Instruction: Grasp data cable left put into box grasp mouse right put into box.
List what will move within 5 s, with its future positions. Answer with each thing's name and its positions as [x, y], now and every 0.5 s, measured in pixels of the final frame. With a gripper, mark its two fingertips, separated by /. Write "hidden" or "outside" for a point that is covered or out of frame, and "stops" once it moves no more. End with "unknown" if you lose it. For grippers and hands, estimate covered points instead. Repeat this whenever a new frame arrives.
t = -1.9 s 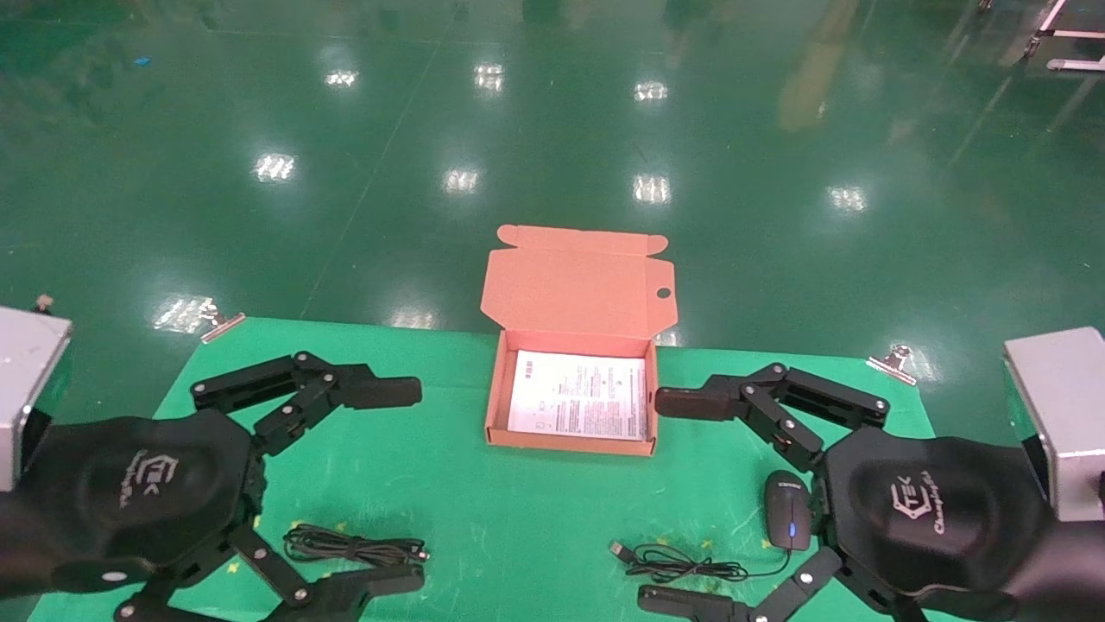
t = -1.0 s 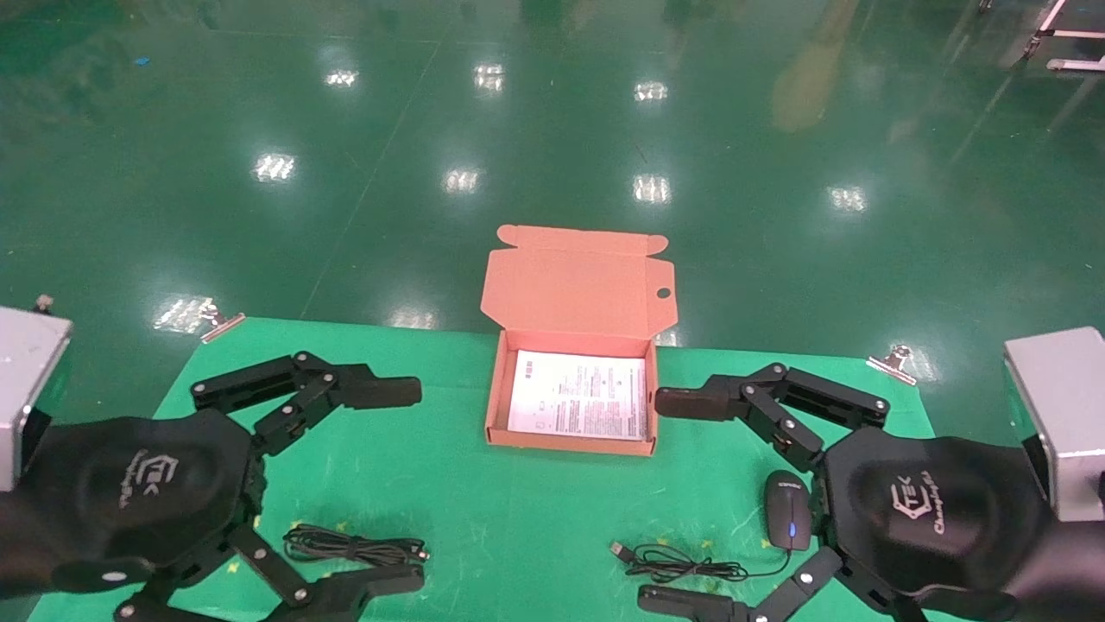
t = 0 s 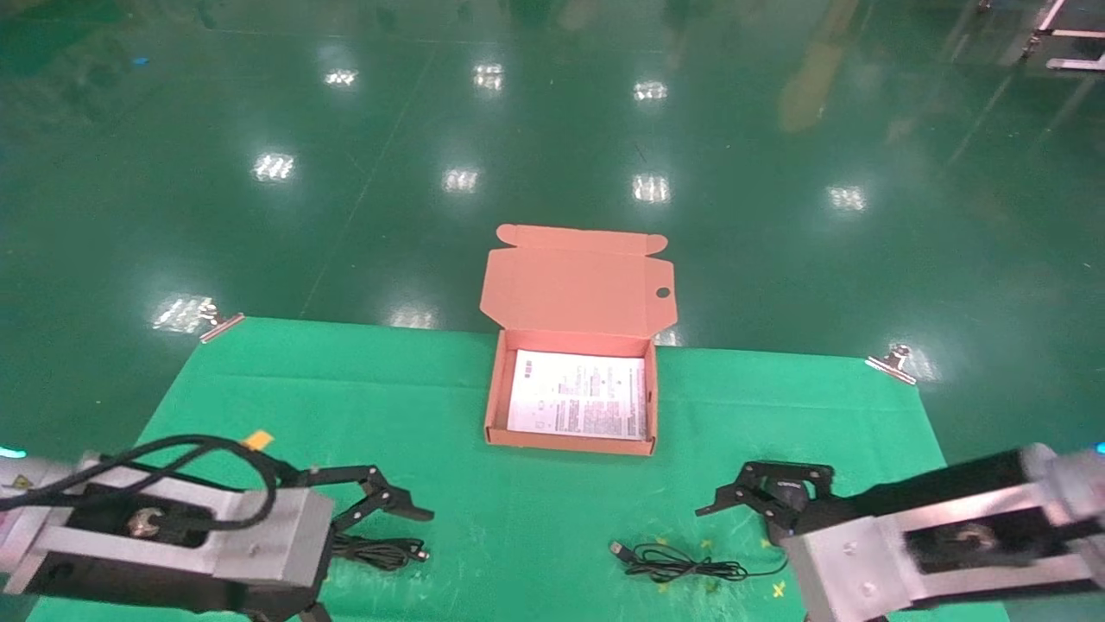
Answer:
black coiled data cable: [354, 548] [354, 548] [354, 548] [354, 548] [354, 548] [354, 548] [354, 548] [359, 541] [359, 496] [374, 431] [392, 361]
black wired mouse: [786, 511] [786, 511] [786, 511] [786, 511] [786, 511] [786, 511] [786, 511] [786, 511] [791, 487] [737, 420] [668, 343]
robot's left gripper: outside/[434, 581] outside/[401, 557] outside/[380, 567] outside/[381, 562] outside/[376, 557] [364, 620]/[374, 553] [367, 612]/[375, 563] [372, 598]/[375, 578] [385, 533]/[386, 524] [445, 359]/[446, 350] [462, 304]/[462, 296]
robot's right gripper: outside/[745, 595] outside/[767, 570] outside/[760, 570] outside/[741, 579] outside/[723, 574] outside/[721, 574] outside/[722, 583] [734, 620]/[725, 598] [747, 508]/[745, 502] [663, 266]/[662, 261] [604, 212]/[603, 207]

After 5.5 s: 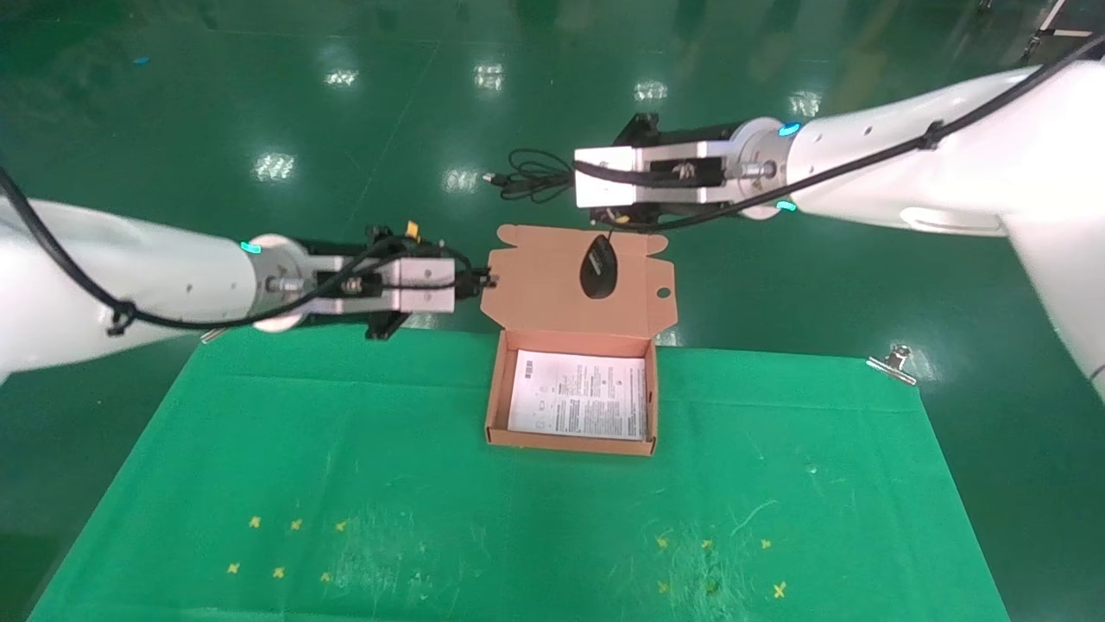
black coiled data cable: [411, 290] [368, 318] [332, 327] [325, 328] [325, 328] [369, 339] [480, 347] [542, 358] [561, 366] stops
black wired mouse: [599, 266] [584, 308] [573, 344] [544, 378] [545, 392] [563, 405] [566, 411] [566, 411] [566, 413] stops
robot's left gripper: [432, 345]/[433, 336] [395, 362]/[396, 353] [353, 367]/[354, 358] [347, 368]/[348, 360] [347, 368]/[347, 360] [394, 378]/[394, 370] [506, 383]/[507, 376] [559, 391]/[560, 383] [578, 395]/[579, 387] [577, 397]/[578, 385] [553, 341]/[555, 310]
robot's right gripper: [603, 247]/[603, 243] [586, 277]/[586, 272] [564, 306]/[564, 302] [548, 349]/[547, 345] [576, 382]/[577, 378] [593, 382]/[595, 369] [702, 368]/[706, 328] [764, 388]/[768, 324] [769, 391]/[774, 321] [769, 391]/[775, 322] [777, 361]/[778, 290]

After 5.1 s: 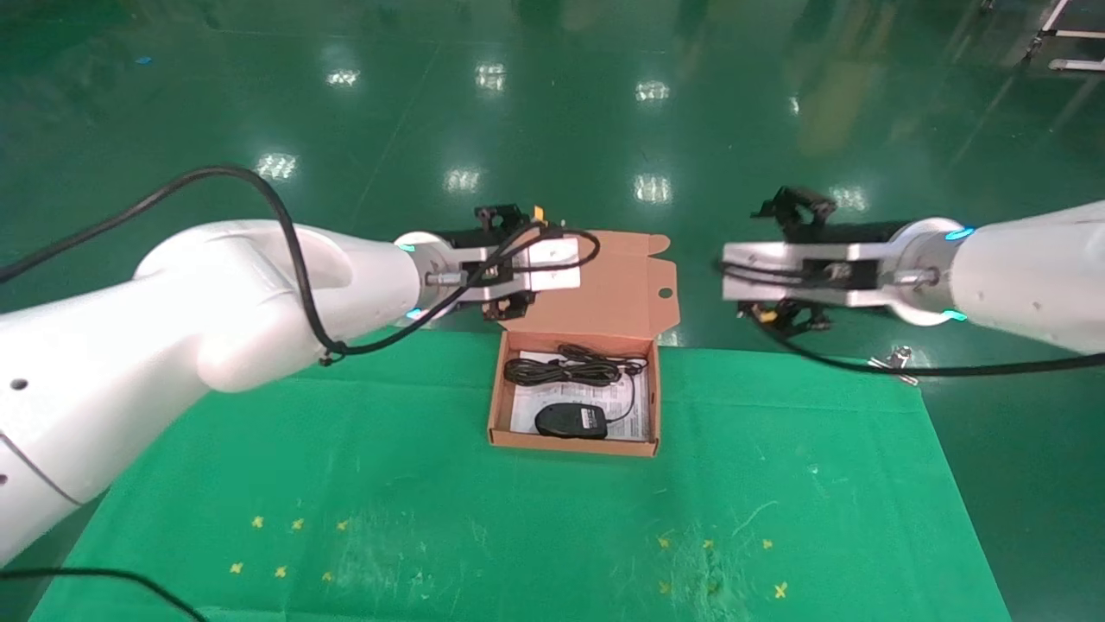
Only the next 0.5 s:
robot's left gripper: [547, 330]/[547, 294] [523, 400]/[514, 345]
robot's right gripper: [778, 357]/[778, 286] [756, 428]/[759, 356]

